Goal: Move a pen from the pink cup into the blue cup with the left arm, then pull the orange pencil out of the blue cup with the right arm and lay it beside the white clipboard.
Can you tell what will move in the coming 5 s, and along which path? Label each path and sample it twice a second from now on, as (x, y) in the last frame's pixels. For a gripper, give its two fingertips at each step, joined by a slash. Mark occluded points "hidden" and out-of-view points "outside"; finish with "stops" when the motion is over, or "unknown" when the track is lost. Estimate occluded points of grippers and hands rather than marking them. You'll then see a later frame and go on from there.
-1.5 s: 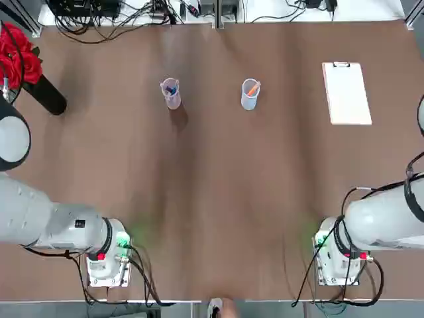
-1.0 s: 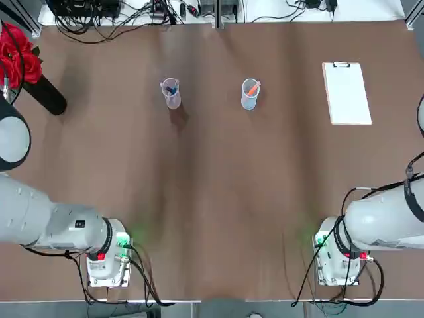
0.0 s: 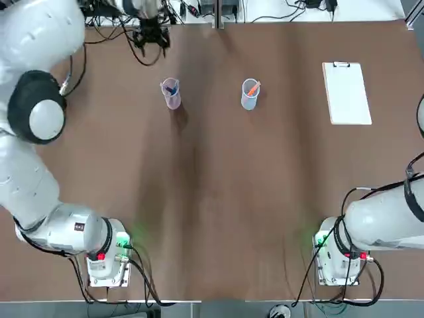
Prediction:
left gripper: (144, 56)/(164, 56) (154, 66)/(171, 66) (164, 76)/(179, 76) (170, 81)/(183, 82) (171, 81)/(182, 82) (172, 81)/(180, 82) stops

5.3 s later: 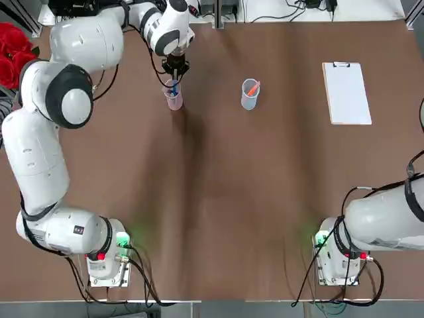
blue pen: (175, 87) (185, 77) (195, 66) (216, 67) (240, 74) (244, 77) (248, 80) (248, 85) (248, 89) stops
left gripper: (173, 78)/(178, 78) (182, 66)/(187, 65) (191, 53)/(196, 53) (212, 55)/(217, 54) (236, 65)/(241, 63) (240, 68)/(245, 66) (244, 70)/(249, 69) (242, 71)/(251, 69) (235, 67)/(249, 64) (209, 49)/(227, 44) (177, 32)/(197, 25)

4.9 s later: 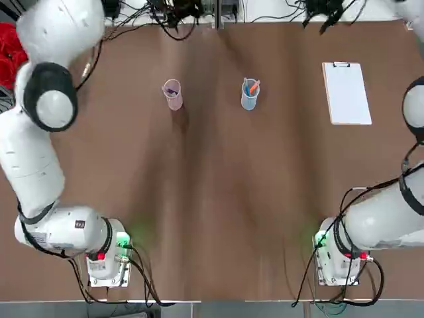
orange pencil: (252, 91) (252, 91) (252, 91) (252, 91) (251, 91) (251, 91) (251, 91) (251, 91) (251, 90) (251, 82) (266, 69)
right gripper: (303, 27)/(321, 34) (283, 47)/(298, 53) (262, 68)/(276, 72) (254, 80)/(267, 86) (254, 85)/(264, 89) (254, 85)/(262, 89) (255, 85)/(260, 88) (256, 84)/(259, 86) (256, 81)/(258, 83) (257, 73)/(260, 75) (272, 57)/(275, 59)

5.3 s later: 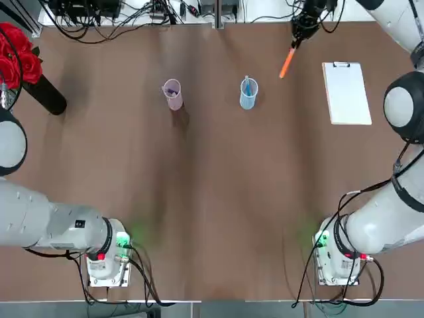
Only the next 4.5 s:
orange pencil: (288, 62) (310, 79) (313, 96) (311, 94) (309, 92) stops
right gripper: (293, 46)/(297, 48) (313, 64)/(317, 66) (315, 82)/(319, 83) (310, 81)/(314, 82) (306, 81)/(309, 81) (309, 67)/(316, 68) (324, 34)/(339, 35) (345, 5)/(367, 7) outside outside

